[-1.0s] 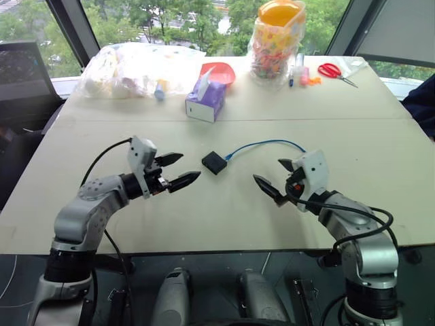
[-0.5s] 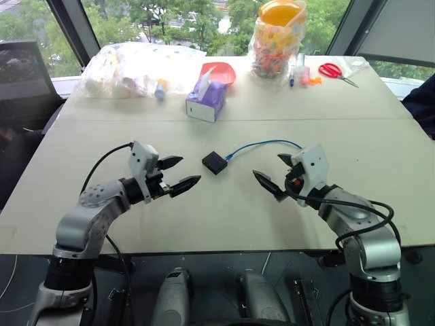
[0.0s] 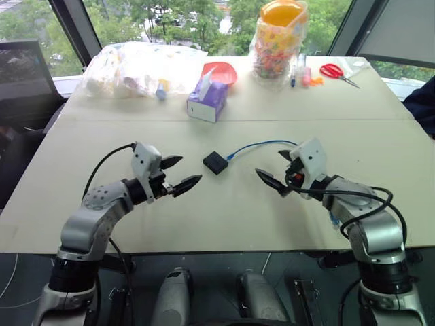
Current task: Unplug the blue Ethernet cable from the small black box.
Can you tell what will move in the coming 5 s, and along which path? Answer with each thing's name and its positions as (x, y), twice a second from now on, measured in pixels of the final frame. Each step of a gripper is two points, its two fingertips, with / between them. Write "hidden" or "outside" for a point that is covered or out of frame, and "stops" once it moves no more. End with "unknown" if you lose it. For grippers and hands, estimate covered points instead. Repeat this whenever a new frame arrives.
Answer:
small black box: (214, 163) (214, 163) (213, 163) (210, 163) (209, 153) (222, 153) (219, 143) (214, 144) (209, 147) (206, 147) (203, 147)
blue Ethernet cable: (301, 149) (301, 149) (300, 149) (297, 149) (298, 147) (305, 147) (300, 148) (298, 151) (296, 154) (295, 158) (294, 163)
left gripper: (184, 157)/(203, 175) (184, 150)/(204, 169) (176, 146)/(197, 164) (162, 147)/(186, 164) (165, 148)/(187, 165) (193, 147)/(209, 167) (207, 140)/(222, 160) (214, 141)/(223, 154) (215, 144)/(219, 152) (212, 144)/(215, 153) (209, 143)/(212, 154)
right gripper: (278, 151)/(255, 168) (249, 141)/(245, 166) (229, 142)/(235, 165) (223, 151)/(227, 164) (220, 150)/(222, 153) (234, 155)/(235, 151) (233, 143)/(234, 139) (229, 149)/(232, 133) (225, 157)/(231, 129) (223, 152)/(226, 140) (221, 147)/(221, 152)

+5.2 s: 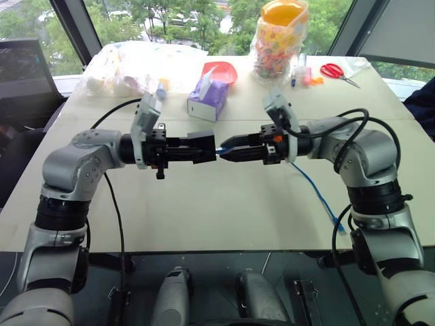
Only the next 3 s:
small black box: (202, 147) (203, 148) (203, 149) (204, 150) (198, 154) (202, 159) (222, 160)
blue Ethernet cable: (294, 165) (295, 166) (296, 168) (297, 169) (309, 164) (323, 155) (319, 154)
left gripper: (207, 143)/(211, 155) (208, 144)/(211, 156) (209, 145)/(211, 156) (209, 146)/(211, 158) (203, 150)/(206, 161) (206, 156)/(209, 165) (226, 158)/(228, 166)
right gripper: (220, 145)/(220, 156) (221, 147)/(219, 159) (221, 149)/(218, 162) (220, 151)/(219, 160) (232, 146)/(231, 151) (250, 136)/(248, 138) (256, 131)/(251, 132)

